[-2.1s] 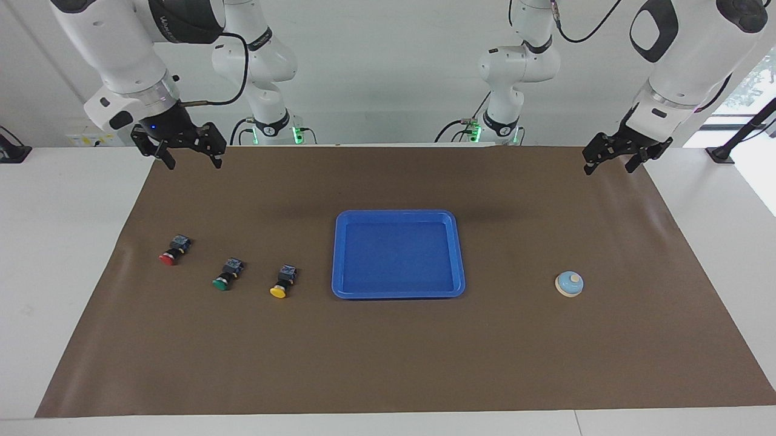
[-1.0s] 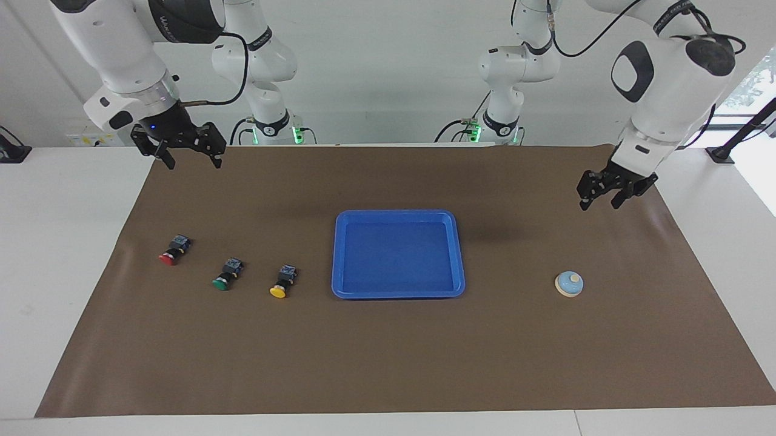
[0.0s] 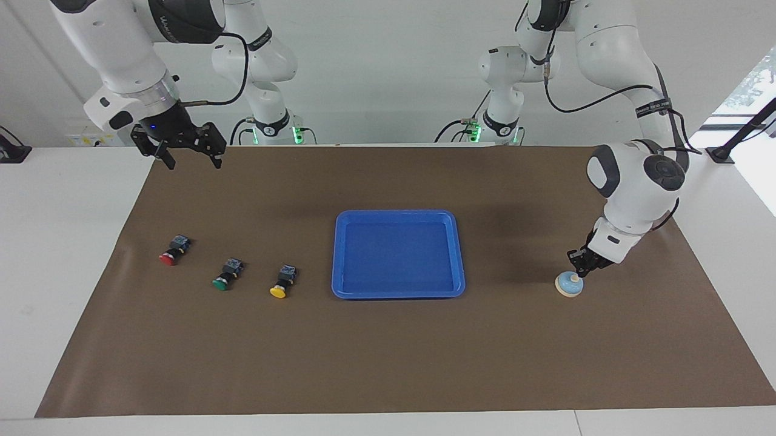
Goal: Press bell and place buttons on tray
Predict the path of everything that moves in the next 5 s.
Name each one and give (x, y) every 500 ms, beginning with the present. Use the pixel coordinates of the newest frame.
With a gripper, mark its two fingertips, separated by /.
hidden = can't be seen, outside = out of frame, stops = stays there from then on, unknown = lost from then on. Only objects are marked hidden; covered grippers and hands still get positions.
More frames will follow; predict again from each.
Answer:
robot's left gripper: (584, 273)/(584, 273) (581, 281)/(581, 281) (584, 276)/(584, 276) (593, 232)/(615, 230) (595, 175)/(634, 172) (595, 163)/(634, 160) stops
robot's right gripper: (174, 165)/(217, 165) (174, 165)/(217, 165) (174, 165)/(217, 165) (175, 165)/(218, 164) (179, 165)/(222, 164) (214, 185)/(255, 186) (245, 232)/(281, 234) (256, 261)/(290, 262) (266, 275)/(298, 276) (269, 277)/(301, 278) (277, 279)/(296, 280)

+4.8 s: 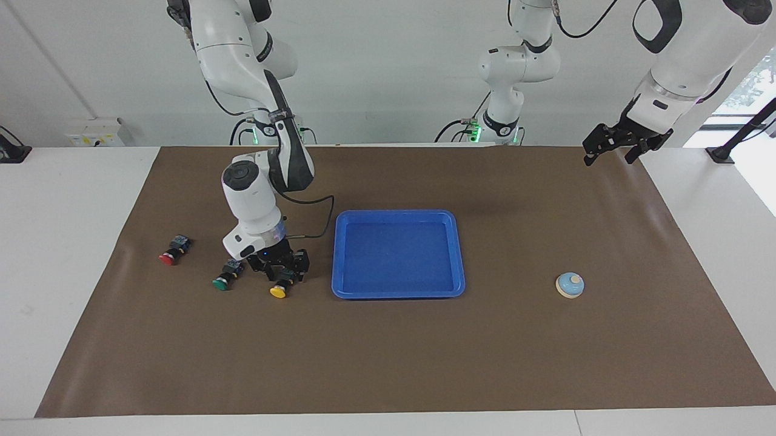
yellow push button: (284, 281) (283, 282) (292, 273) (357, 250) (364, 257) stops
robot's right gripper: (272, 278)/(300, 279) (279, 280)/(294, 281) (282, 271)/(298, 272) (352, 247)/(367, 249) (364, 255)/(378, 257) (361, 258)/(375, 260) (349, 251)/(380, 256) (289, 246)/(323, 256) (212, 257)/(246, 266) (212, 269)/(243, 279) (216, 269)/(246, 279)

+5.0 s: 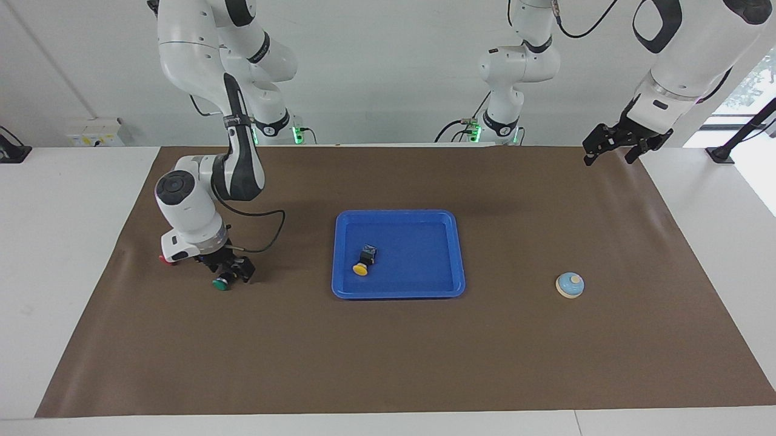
green push button: (228, 274) (228, 274) (235, 273) (279, 262) (353, 245) (387, 244) (392, 248) stops
robot's right gripper: (216, 269)/(246, 279) (224, 272)/(241, 278) (228, 273)/(241, 276) (276, 260)/(291, 264) (357, 239)/(371, 242) (386, 245)/(400, 247) (389, 250)/(403, 252) (386, 246)/(410, 250) (369, 236)/(401, 245) (271, 233)/(306, 245) (185, 242)/(218, 254)

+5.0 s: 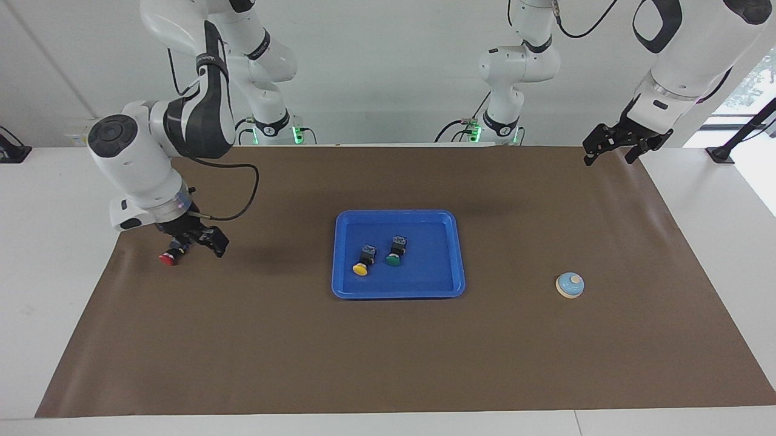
red push button: (176, 249) (176, 249) (176, 249) (176, 249) (176, 250) (177, 252) (251, 251) (366, 227) (400, 233) (422, 241) (426, 247)
robot's right gripper: (187, 242)/(221, 253) (161, 241)/(190, 252) (156, 239)/(183, 251) (165, 242)/(191, 252) (173, 247)/(186, 252) (182, 248)/(195, 252) (251, 248)/(267, 250) (361, 224)/(376, 225) (410, 235)/(425, 235) (421, 239)/(436, 239) (420, 247)/(434, 246)

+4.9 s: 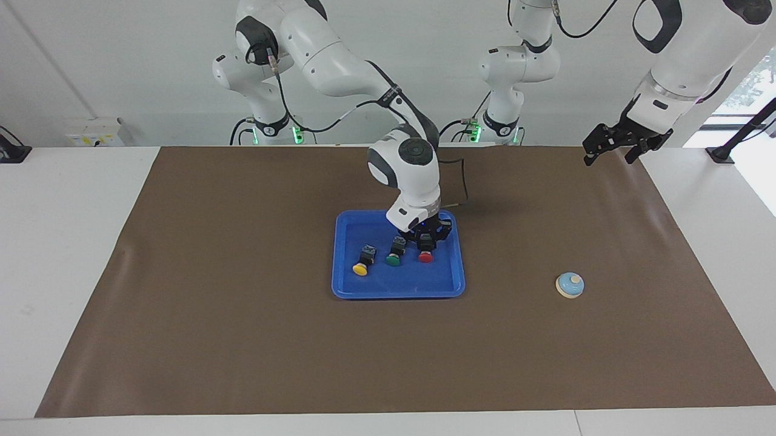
robot's left gripper: (591, 161)/(629, 158) (591, 161)/(629, 158) (591, 161)/(629, 158) (591, 161)/(629, 158) (591, 161)/(629, 158) (591, 161)/(629, 158) (591, 163)/(629, 160) (594, 215)/(599, 214) (577, 267)/(577, 267) (583, 272)/(583, 272) (581, 280)/(581, 280)
robot's right gripper: (420, 247)/(434, 247) (413, 240)/(437, 241) (393, 227)/(428, 232) (314, 230)/(351, 238) (237, 231)/(279, 229) (166, 196)/(211, 193) (159, 167)/(204, 166) stops

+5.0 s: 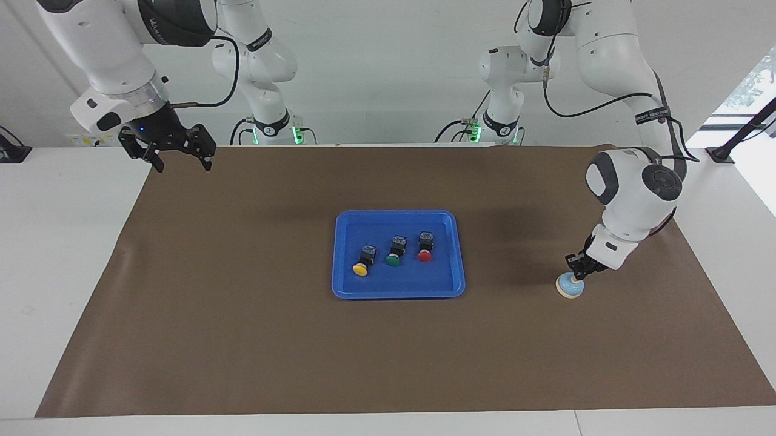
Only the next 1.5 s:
robot's left gripper: (581, 280)/(581, 280) (582, 276)/(583, 276) (595, 233)/(604, 232) (590, 186)/(628, 182)

